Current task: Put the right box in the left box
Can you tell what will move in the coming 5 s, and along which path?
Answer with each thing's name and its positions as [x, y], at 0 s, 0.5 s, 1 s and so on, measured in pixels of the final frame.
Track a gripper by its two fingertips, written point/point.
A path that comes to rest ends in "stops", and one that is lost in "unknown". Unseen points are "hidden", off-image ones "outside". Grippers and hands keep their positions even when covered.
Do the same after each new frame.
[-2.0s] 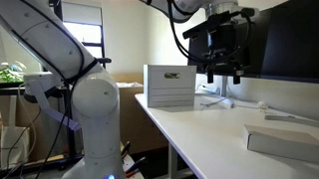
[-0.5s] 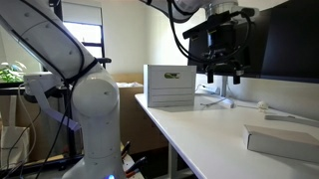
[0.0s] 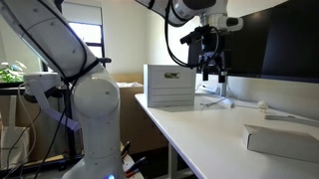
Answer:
gripper: [221, 83]/[207, 81] [224, 86]/[217, 84] [238, 89]/[237, 84] [265, 96]/[263, 92] [303, 111]/[291, 106] outside/[302, 119] [293, 118]/[274, 112] [258, 104]/[249, 102] [259, 103]/[255, 101] [271, 109]/[267, 106] [273, 112]/[269, 109]

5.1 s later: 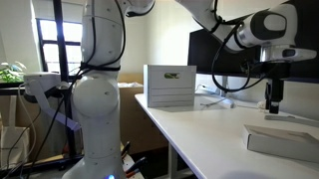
small flat white cardboard box: [282, 143] [282, 143] [282, 143] [282, 143] [283, 144] [283, 144] [283, 143] [282, 143] [281, 142] [280, 137] [273, 124]
gripper: [274, 113]/[270, 110] [278, 119]/[273, 116] [285, 128]/[275, 124] [284, 136]/[274, 130] [286, 140]/[275, 134] [293, 145]/[283, 138] [292, 153]/[287, 144] [291, 152]/[287, 145] [291, 152]/[287, 145] [290, 149]/[285, 142] [283, 134]/[280, 128]

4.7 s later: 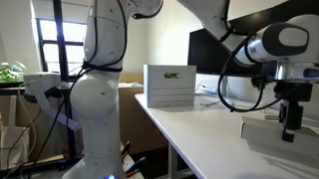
small flat white cardboard box: [279, 133] [268, 116] [257, 98] [244, 84] [239, 74] [235, 66] [229, 60] [223, 55] [216, 48] [208, 41] [204, 39]
gripper: [288, 143]/[284, 137] [280, 123]/[276, 118] [263, 102]/[260, 99] [250, 87]/[247, 86] [246, 75]/[243, 75] [243, 67]/[240, 68] [238, 61]/[234, 64] [233, 54]/[226, 59] [226, 49]/[218, 55] [218, 40]/[210, 47] [212, 39]/[205, 46]

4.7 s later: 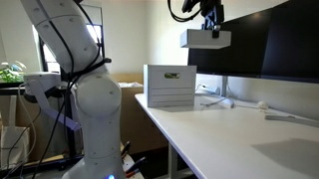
small flat white cardboard box: [205, 39] [203, 39] [201, 40] [200, 42] [195, 46] [189, 48] [185, 49] [182, 49] [175, 51] [168, 54] [161, 54]
gripper: [216, 39]/[208, 46] [211, 40]/[203, 46] [210, 40]/[203, 46] [210, 43]/[203, 48] [205, 47]/[198, 52] [197, 50]/[190, 54] [193, 51]/[186, 55] [191, 51]/[183, 54] [184, 52]/[178, 55] [174, 55]/[170, 58] [167, 56]/[165, 58]

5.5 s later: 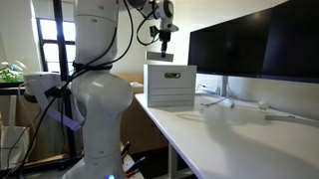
small flat white cardboard box: [159, 56] [162, 60] [165, 62] [167, 63] [168, 64] [169, 66] hidden hidden hidden hidden hidden
gripper: [164, 58]/[163, 60] [166, 62]/[165, 64] [169, 63]/[168, 65] [171, 64]/[171, 66] [173, 65]/[173, 67] [173, 67]/[173, 68] [174, 67]/[173, 69] [174, 67]/[173, 69] [173, 66]/[173, 68] [171, 63]/[171, 65] [169, 61]/[169, 63]

